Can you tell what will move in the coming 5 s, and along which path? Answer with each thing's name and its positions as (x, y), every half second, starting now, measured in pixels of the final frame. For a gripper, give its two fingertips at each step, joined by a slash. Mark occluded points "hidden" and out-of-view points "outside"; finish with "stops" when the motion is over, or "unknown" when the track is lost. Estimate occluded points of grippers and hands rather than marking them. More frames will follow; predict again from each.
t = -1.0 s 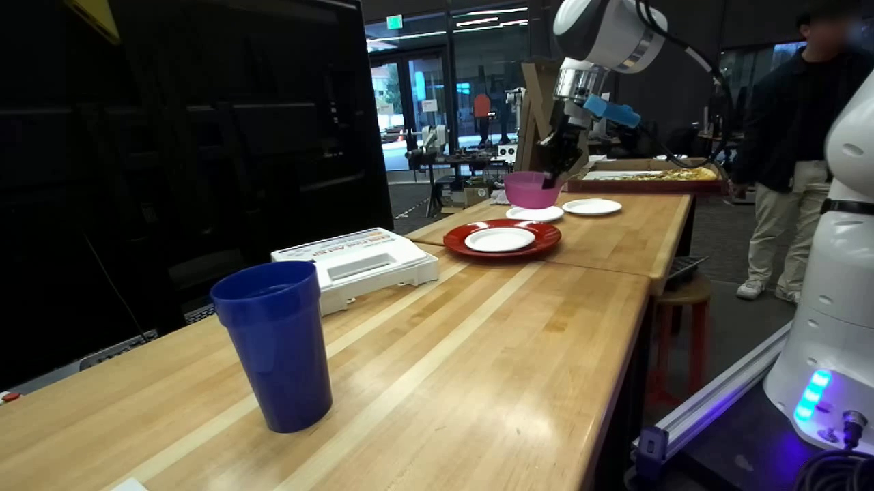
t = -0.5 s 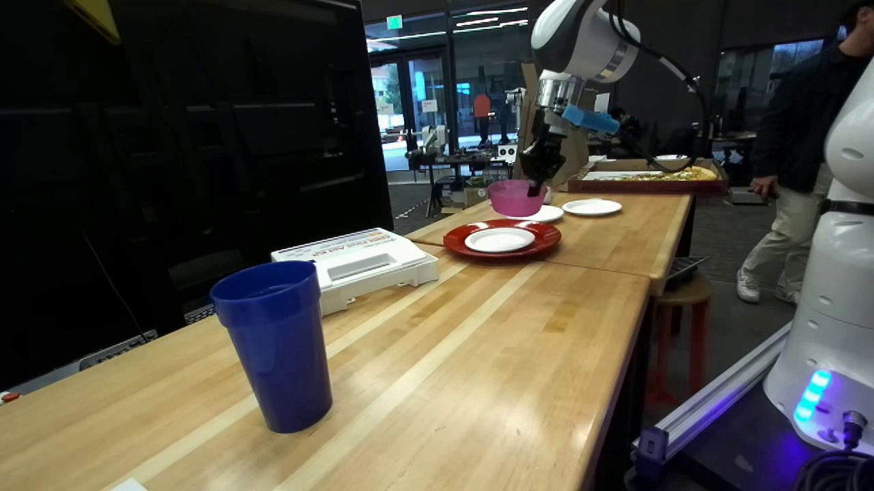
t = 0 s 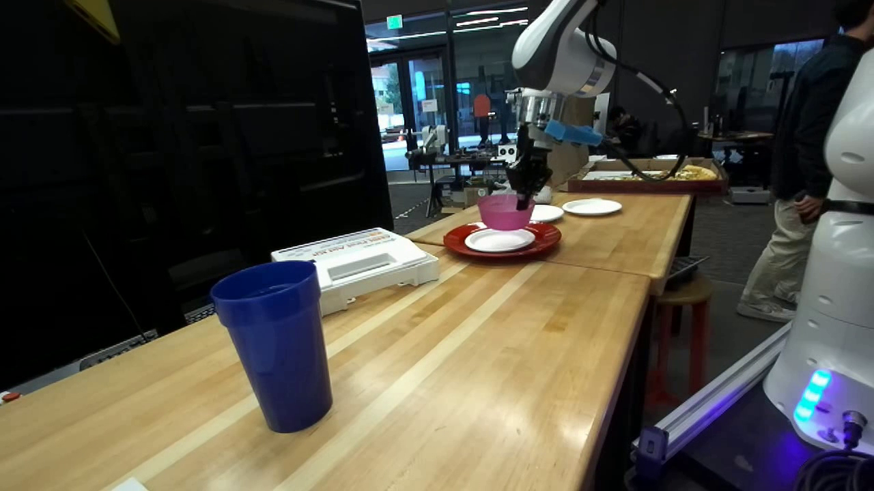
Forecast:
pink plastic bowl: (505, 211) (502, 223) (501, 231) stops
gripper: (523, 211)/(522, 211) (520, 218)/(518, 218) (525, 218)/(512, 218) (533, 211)/(508, 213) (554, 208)/(527, 210) (576, 208)/(546, 205) (580, 199)/(549, 196) (576, 202)/(546, 197) (564, 210)/(540, 192) (557, 214)/(537, 187) (531, 201)/(513, 169)

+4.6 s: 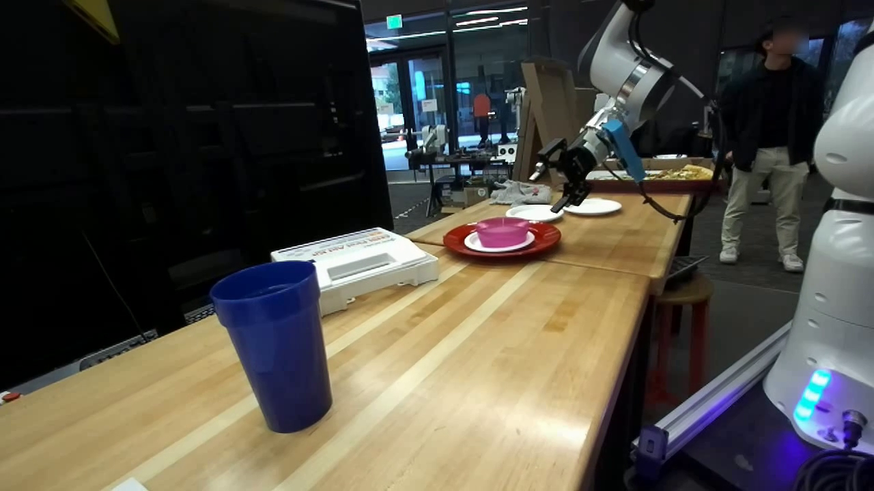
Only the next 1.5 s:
gripper: (553, 212)/(533, 184) (525, 198)/(508, 164) (506, 186)/(489, 152) (500, 179)/(480, 145)

